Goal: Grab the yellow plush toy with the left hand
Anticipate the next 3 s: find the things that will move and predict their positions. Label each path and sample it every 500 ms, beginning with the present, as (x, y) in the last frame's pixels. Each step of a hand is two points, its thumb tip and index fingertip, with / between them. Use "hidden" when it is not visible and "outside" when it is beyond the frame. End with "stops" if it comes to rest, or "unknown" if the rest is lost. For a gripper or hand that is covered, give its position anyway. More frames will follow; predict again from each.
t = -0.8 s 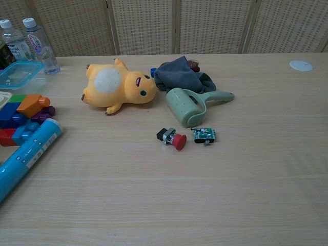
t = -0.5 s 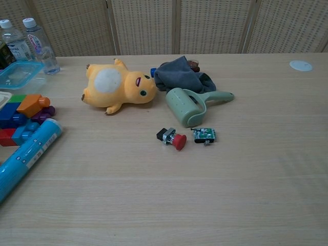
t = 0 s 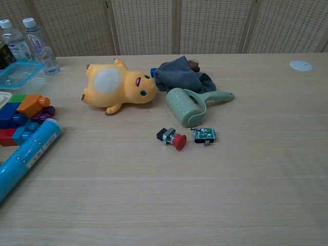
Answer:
yellow plush toy: (118, 87) (118, 87) (118, 87) (118, 87) (117, 85) (109, 60) (99, 28)
left robot hand: outside (81, 86)/(98, 45) (106, 93)/(123, 56) (128, 101)/(145, 67) (127, 97)/(141, 67) (118, 69)/(128, 39) (112, 36)/(117, 1)

